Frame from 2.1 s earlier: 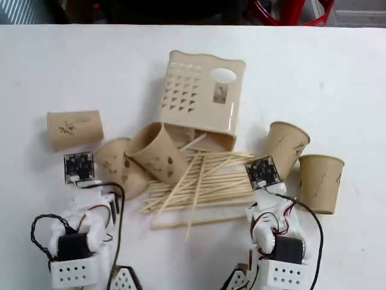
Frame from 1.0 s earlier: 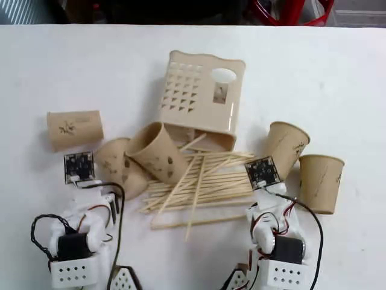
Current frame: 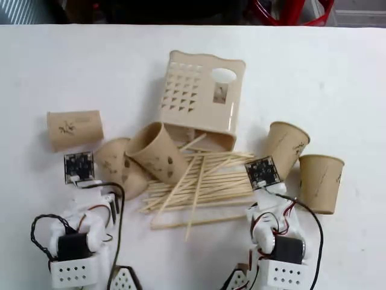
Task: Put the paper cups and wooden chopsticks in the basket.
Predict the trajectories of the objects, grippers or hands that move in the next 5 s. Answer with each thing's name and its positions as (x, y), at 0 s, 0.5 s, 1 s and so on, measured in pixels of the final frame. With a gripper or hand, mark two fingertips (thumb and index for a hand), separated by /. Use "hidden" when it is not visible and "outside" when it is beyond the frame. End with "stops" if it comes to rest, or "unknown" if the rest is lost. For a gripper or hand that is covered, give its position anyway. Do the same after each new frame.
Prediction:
beige plastic basket: (201, 100) (201, 100) (201, 100) (201, 100) (201, 100) (201, 100) (201, 85) (201, 66) (201, 47) (202, 50) (202, 58)
brown paper cup: (157, 153) (157, 153) (157, 153) (157, 153) (157, 153) (157, 153) (158, 157) (160, 161) (161, 165) (162, 165) (164, 164)
right gripper: (256, 195)/(264, 192) (256, 193)/(265, 190) (262, 176)/(273, 172) (272, 128)/(293, 122) (248, 109)/(271, 102) (225, 90)/(250, 82) (221, 66)/(247, 60) (221, 42)/(248, 38) (221, 17)/(248, 15) (223, 22)/(248, 22) (225, 35)/(247, 36)
hand on the right: outside outside outside outside outside (242, 289)/(249, 280) (236, 279)/(247, 263) (228, 266)/(245, 242) (221, 253)/(243, 221) (221, 257)/(240, 230) (224, 266)/(237, 247)

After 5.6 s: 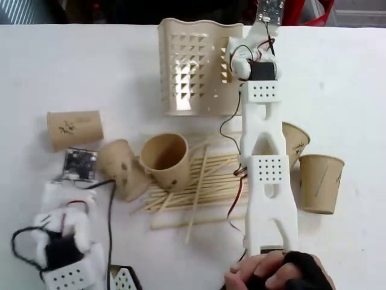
beige plastic basket: (202, 67) (202, 68) (201, 63) (199, 56) (198, 57) (208, 58) (213, 58) stops
brown paper cup: (123, 170) (103, 190) (98, 196) (101, 192) stops
left gripper: (82, 187)/(90, 187) (42, 123)/(54, 123) (64, 61)/(82, 60) (117, 14)/(140, 9) (129, 21)/(150, 17) (136, 33)/(156, 33) (150, 40)/(167, 43) (150, 27)/(165, 28) (130, 13)/(153, 8) (142, 18)/(168, 10) (160, 29)/(187, 22)
right gripper: (228, 50)/(246, 53) (228, 50)/(246, 54) (227, 43)/(246, 46) (225, 32)/(244, 34) (221, 31)/(240, 30) (222, 33)/(242, 29) (225, 35)/(246, 32) (230, 37)/(251, 37) (231, 36)/(252, 37) (230, 37)/(251, 37) (231, 42)/(252, 41)
hand on the left: outside outside outside outside outside outside outside outside (58, 288)/(41, 281) (79, 288)/(70, 279) (65, 289)/(54, 285)
hand on the right: (227, 276)/(233, 268) (229, 282)/(233, 273) (226, 286)/(226, 279) (221, 289)/(216, 280) (217, 285)/(213, 268) (217, 274)/(221, 261) (224, 264)/(233, 254) (235, 265)/(243, 247) (232, 272)/(238, 248) (230, 277)/(238, 257) (255, 283)/(265, 270)

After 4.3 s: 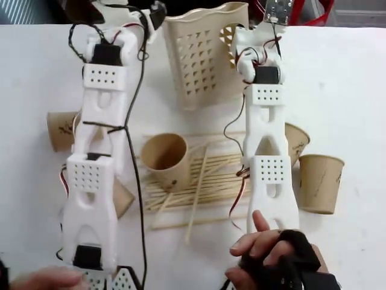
beige plastic basket: (212, 56) (210, 57) (218, 59) (226, 59) (229, 57) (230, 56) (225, 57) (217, 61) (203, 67) (197, 68) (195, 70)
left gripper: (134, 14)/(160, 7) (153, 23)/(180, 14) (170, 37)/(197, 34) (180, 35)/(197, 33) (175, 19)/(191, 13) (185, 46)/(197, 48) (180, 47)/(191, 50) (171, 46)/(182, 49) (160, 48)/(170, 51) (154, 48)/(164, 50) (153, 49)/(163, 51)
right gripper: (231, 36)/(252, 37) (229, 37)/(250, 37) (233, 50)/(256, 46) (242, 55)/(265, 50) (247, 58)/(270, 53) (246, 62)/(270, 58) (240, 68)/(267, 68) (233, 72)/(260, 69) (219, 76)/(246, 70) (213, 74)/(241, 65) (210, 75)/(240, 64)
hand on the left: (88, 288)/(81, 275) (65, 289)/(54, 285) outside outside (74, 289)/(63, 285) outside outside outside outside outside outside
hand on the right: (227, 273)/(232, 250) (234, 283)/(247, 268) (287, 284)/(292, 272) (289, 283)/(294, 270) (289, 282)/(297, 268) (263, 286)/(280, 272) outside outside outside outside outside

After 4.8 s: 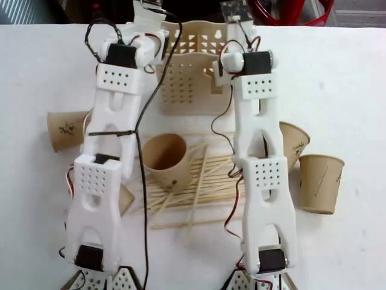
beige plastic basket: (197, 68) (194, 73) (193, 74) (196, 74) stops
brown paper cup: (320, 183) (320, 183) (320, 183) (320, 183) (320, 183) (320, 183) (320, 183) (320, 183) (321, 184) (336, 173) (342, 152)
left gripper: (153, 48)/(162, 50) (153, 50)/(163, 52) (151, 51)/(161, 53) (154, 55)/(163, 57) (155, 46)/(166, 48) (134, 46)/(145, 48) (104, 58)/(115, 60) (89, 67)/(100, 70) (78, 76)/(88, 78) (79, 80)/(90, 82) (79, 82)/(90, 85)
right gripper: (212, 70)/(241, 60) (206, 83)/(237, 70) (218, 90)/(248, 77) (244, 104)/(285, 94) (273, 122)/(320, 119) (298, 137)/(333, 133) (316, 151)/(334, 140) (315, 157)/(327, 146) (317, 164)/(324, 152) (339, 155)/(348, 144) (341, 141)/(353, 129)

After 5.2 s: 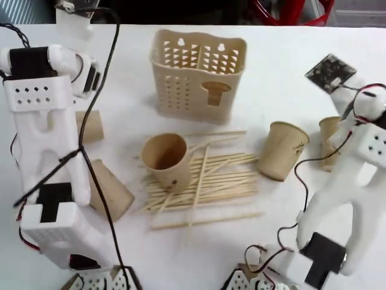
brown paper cup: (167, 162) (167, 162) (167, 162) (167, 162) (167, 162) (167, 162) (167, 162) (167, 162) (167, 162) (167, 162) (171, 155)
brown paper cup: (340, 144) (340, 144) (342, 146) (347, 153) (351, 166) (350, 169) (342, 165) (336, 163) stops
left gripper: (78, 83)/(89, 86) (80, 103)/(91, 106) (81, 107)/(92, 109) (81, 107)/(92, 109) (81, 107)/(92, 109) (81, 107)/(92, 109) (81, 107)/(92, 109) (82, 109)/(94, 112) (98, 121)/(110, 125) (123, 140)/(134, 144) (146, 147)/(156, 151)
right gripper: (334, 137)/(349, 124) (333, 135)/(343, 121) (339, 131)/(346, 117) (345, 143)/(354, 128) (349, 167)/(361, 148) (338, 188)/(364, 171) (335, 195)/(359, 183) (329, 185)/(358, 175) (322, 178)/(356, 169) (319, 181)/(353, 171) (316, 184)/(350, 173)

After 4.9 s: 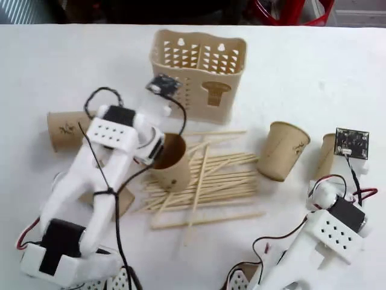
brown paper cup: (167, 162) (184, 125) (202, 88) (228, 56) (220, 47) (224, 57) (221, 51) (215, 40) (218, 55) (220, 66) (220, 66)
wooden chopstick: (175, 185) (170, 180) (166, 175) stops
left gripper: (144, 155)/(153, 159) (155, 114)/(166, 116) (166, 74)/(178, 72) (196, 47)/(206, 45) (194, 46)/(203, 48) (198, 51)/(211, 51) (196, 41)/(218, 36) (184, 32)/(205, 23) (151, 49)/(168, 46) (123, 74)/(136, 77) (113, 137)/(125, 140)
right gripper: (316, 184)/(350, 173) (315, 183)/(349, 174) (314, 183)/(349, 176) (314, 182)/(349, 176) (314, 182)/(349, 176) (314, 182)/(349, 176) (314, 182)/(349, 176) (315, 180)/(350, 174) (323, 169)/(358, 162) (331, 158)/(363, 148) (337, 144)/(356, 129)

